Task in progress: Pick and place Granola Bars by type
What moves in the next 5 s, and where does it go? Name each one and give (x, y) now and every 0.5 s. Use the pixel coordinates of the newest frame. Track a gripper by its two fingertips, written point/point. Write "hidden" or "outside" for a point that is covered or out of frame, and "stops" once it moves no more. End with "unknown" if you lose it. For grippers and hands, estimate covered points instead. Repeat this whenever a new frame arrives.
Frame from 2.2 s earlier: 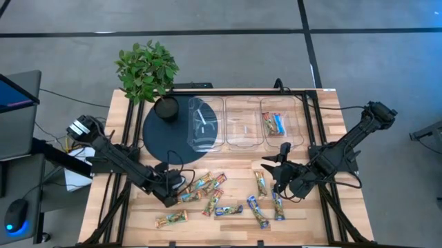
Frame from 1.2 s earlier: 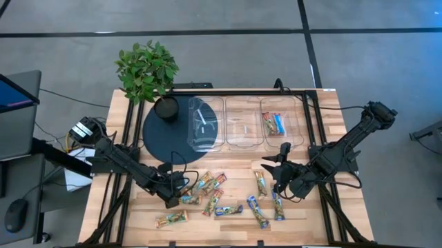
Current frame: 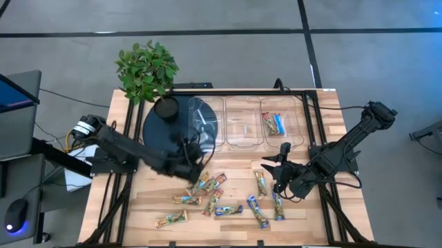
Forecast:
robot's left gripper: (197, 137)/(200, 141) (206, 121)/(209, 125) (203, 116)/(207, 120) (205, 120)/(209, 127) (209, 139)/(211, 147) (199, 164)/(199, 172) (199, 155)/(199, 163) (203, 151)/(203, 159) (203, 149)/(203, 157) (205, 153)/(205, 161) (205, 153)/(205, 161)
robot's right gripper: (261, 164)/(262, 159) (260, 159)/(261, 154) (257, 156)/(258, 151) (257, 156)/(258, 151) (258, 161)/(258, 156) (264, 177)/(265, 172) (274, 194)/(276, 191) (272, 199)/(275, 196) (276, 202)/(279, 200) (275, 204)/(279, 201) (283, 195)/(286, 192)

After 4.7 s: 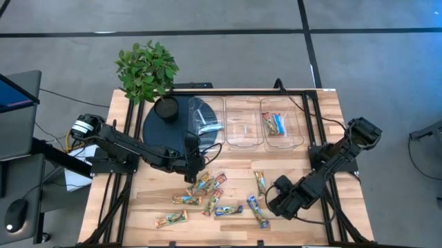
robot's right gripper: (281, 201)/(284, 198) (282, 193)/(286, 190) (282, 190)/(285, 187) (282, 189)/(285, 185) (280, 189)/(285, 184) (282, 189)/(290, 181) (282, 189)/(290, 182) (280, 193)/(286, 186) (280, 194)/(283, 191) (279, 195)/(282, 191) (275, 193)/(277, 189)

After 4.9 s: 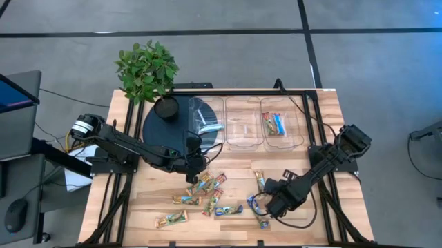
robot's left gripper: (207, 154)/(207, 162) (207, 154)/(207, 162) (205, 154)/(205, 162) (199, 153)/(199, 161) (192, 155)/(192, 163) (191, 155)/(192, 163) (191, 155)/(192, 163) (192, 154)/(192, 162) (200, 164)/(200, 172) (200, 168)/(200, 177) (202, 179)/(202, 187)
robot's right gripper: (277, 194)/(279, 190) (270, 183)/(271, 179) (250, 150)/(253, 146) (237, 119)/(241, 116) (237, 116)/(241, 114) (238, 119)/(241, 117) (236, 122)/(241, 118) (238, 117)/(243, 111) (258, 147)/(262, 139) (268, 181)/(270, 175) (268, 190)/(270, 185)

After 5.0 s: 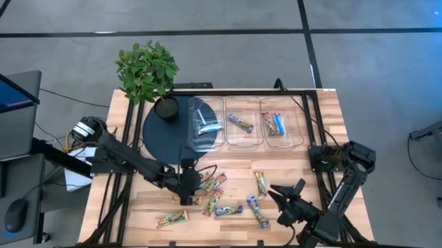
yellow granola bar: (200, 183) (200, 183) (200, 183) (200, 183) (200, 183) (200, 183) (200, 183) (200, 183) (200, 182) (202, 179) (203, 174)
robot's left gripper: (202, 179)/(202, 187) (201, 183)/(201, 191) (202, 183)/(202, 191) (197, 179)/(199, 187) (196, 177)/(197, 186) (198, 174)/(199, 183) (198, 176)/(198, 185) (198, 176)/(198, 182) (200, 173)/(200, 179) (202, 170)/(202, 177) (203, 169)/(203, 177)
robot's right gripper: (268, 190)/(270, 185) (267, 188)/(269, 185) (266, 188)/(268, 184) (265, 189)/(267, 185) (264, 189)/(266, 185) (262, 183)/(264, 179) stops

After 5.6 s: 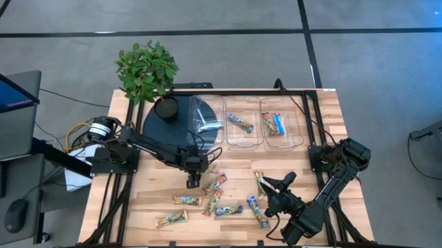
yellow granola bar: (205, 169) (205, 169) (206, 169) (205, 172) (204, 179) (206, 177) (211, 168) (214, 154) (213, 129) hidden (209, 134)
robot's left gripper: (200, 166)/(201, 176) (200, 166)/(201, 175) (200, 168)/(200, 173) (200, 170)/(201, 174) (201, 176)/(201, 179) (201, 176)/(201, 179) (206, 176)/(206, 180) (209, 149)/(210, 152) (205, 125)/(206, 128) (206, 121)/(207, 124) (205, 117)/(208, 122)

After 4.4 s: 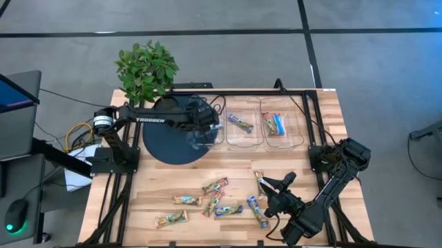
robot's left gripper: (205, 121)/(206, 124) (206, 117)/(208, 122) (202, 118)/(204, 123) (193, 136)/(195, 143) (191, 155)/(192, 162) stops
robot's right gripper: (261, 182)/(263, 178) (261, 182)/(263, 178) (260, 182)/(262, 178) (257, 179)/(259, 175) (255, 185)/(257, 180) (252, 188)/(254, 184) (258, 183)/(261, 180) (257, 194)/(260, 190) (253, 212)/(257, 204) (255, 215)/(260, 206) (265, 214)/(267, 207)

